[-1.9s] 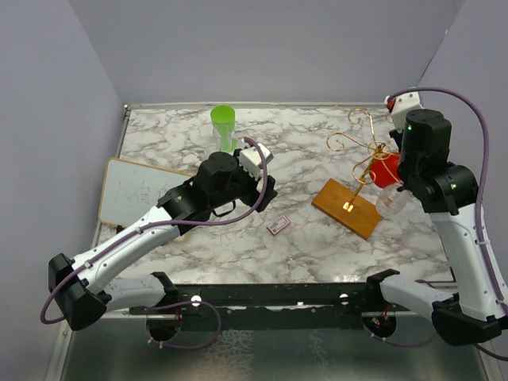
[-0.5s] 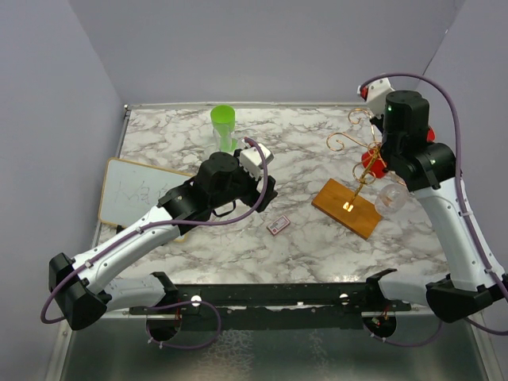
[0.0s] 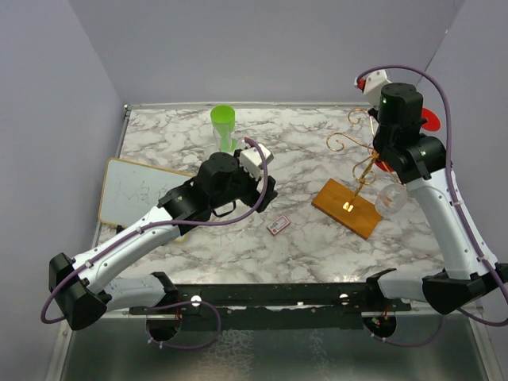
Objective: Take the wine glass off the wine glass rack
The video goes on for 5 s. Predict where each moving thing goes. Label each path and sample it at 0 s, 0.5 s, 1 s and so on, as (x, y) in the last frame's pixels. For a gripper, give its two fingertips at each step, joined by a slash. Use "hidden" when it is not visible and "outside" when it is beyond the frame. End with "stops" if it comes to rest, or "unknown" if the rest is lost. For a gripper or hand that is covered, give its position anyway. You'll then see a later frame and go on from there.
red wine glass: (399, 144) (395, 134) (395, 126) (377, 104) (350, 85) (313, 96) (285, 112) (275, 127) (269, 135) (252, 163) (238, 185)
robot's left gripper: (260, 176)/(278, 193) (259, 175)/(277, 192) (260, 176)/(278, 193) (260, 177)/(278, 194) (251, 170)/(271, 185) (245, 162)/(266, 171) (242, 139)/(256, 136) (252, 137)/(259, 134) (254, 142)/(254, 142) (237, 159)/(237, 159) (219, 190)/(219, 190)
robot's right gripper: (412, 110)/(412, 110) (414, 106)/(414, 106) (418, 99)/(418, 99) (409, 71)/(409, 71) (382, 56)/(382, 56) (346, 66)/(346, 66) (323, 78)/(323, 78) (310, 96)/(310, 96) (307, 105)/(309, 104) (322, 100)/(339, 89) (358, 98)/(386, 83)

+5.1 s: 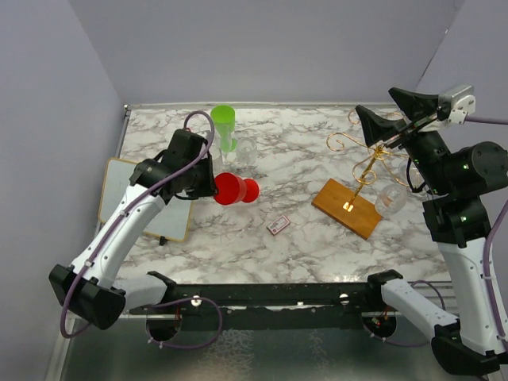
robot's left gripper: (218, 191)/(218, 191) (220, 192)/(220, 192) (218, 190)/(220, 190) (217, 182)/(227, 182) (211, 162)/(234, 165) (221, 146)/(243, 155) (242, 162)/(263, 178) (239, 164)/(262, 179) (241, 166)/(263, 181) stops
robot's right gripper: (362, 102)/(391, 88) (364, 108)/(394, 94) (364, 110)/(395, 96) (365, 111)/(397, 96) (371, 118)/(402, 107) (392, 145)/(426, 143) (387, 160)/(416, 160) (391, 169)/(416, 164) (394, 171)/(413, 166) (391, 168)/(413, 162) (401, 157)/(441, 164)

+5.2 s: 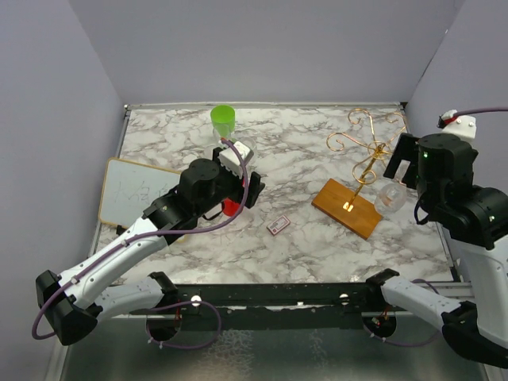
robot's right gripper: (396, 158)/(434, 169) (394, 163)/(432, 174) (398, 162)/(431, 172) (397, 160)/(428, 170) (401, 161)/(428, 169) (408, 164)/(436, 171) (401, 166)/(429, 167) (394, 164)/(421, 164) (399, 166)/(428, 166) (401, 167)/(429, 166) (388, 168)/(415, 164)

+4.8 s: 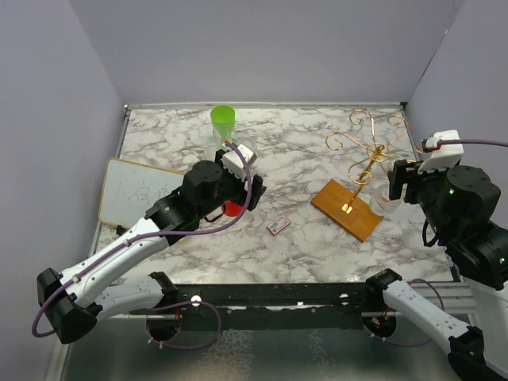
clear wine glass: (389, 194) (386, 185) (394, 187) (411, 196) (401, 204) (364, 213) (322, 201) (297, 194) (286, 188) (277, 181) (257, 180)
robot's left gripper: (244, 170)/(265, 186) (244, 171)/(265, 187) (244, 171)/(265, 187) (244, 171)/(266, 187) (249, 170)/(271, 184) (275, 178)/(292, 192) (275, 192)/(282, 221) (273, 194)/(279, 213) (265, 183)/(266, 185) (257, 180)/(258, 180) (235, 185)/(236, 185)
robot's right gripper: (393, 168)/(420, 165) (388, 160)/(415, 158) (396, 155)/(424, 156) (418, 163)/(447, 167) (416, 171)/(446, 172) (382, 179)/(405, 177) (342, 160)/(358, 159) (323, 153)/(334, 154) (319, 151)/(326, 156) (320, 150)/(328, 153) (377, 125)/(400, 117)

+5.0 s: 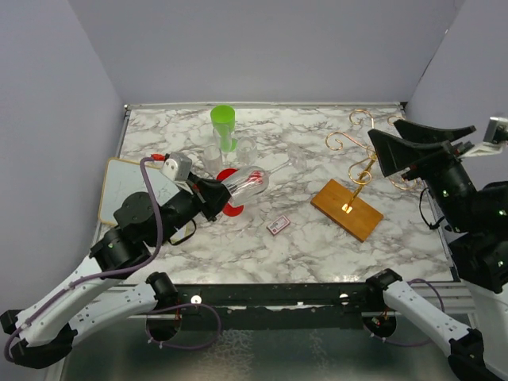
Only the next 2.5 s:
clear wine glass: (258, 178) (234, 231) (223, 225) stops
robot's left gripper: (237, 183)/(238, 184) (219, 233)/(220, 233) (207, 220)/(208, 221) (206, 215)/(217, 219) (206, 186)/(229, 193) (202, 134)/(231, 147)
robot's right gripper: (373, 125)/(395, 117) (397, 130)/(429, 122) (409, 142)/(444, 133) (409, 144)/(446, 136) (401, 148)/(439, 139) (409, 155)/(447, 148)

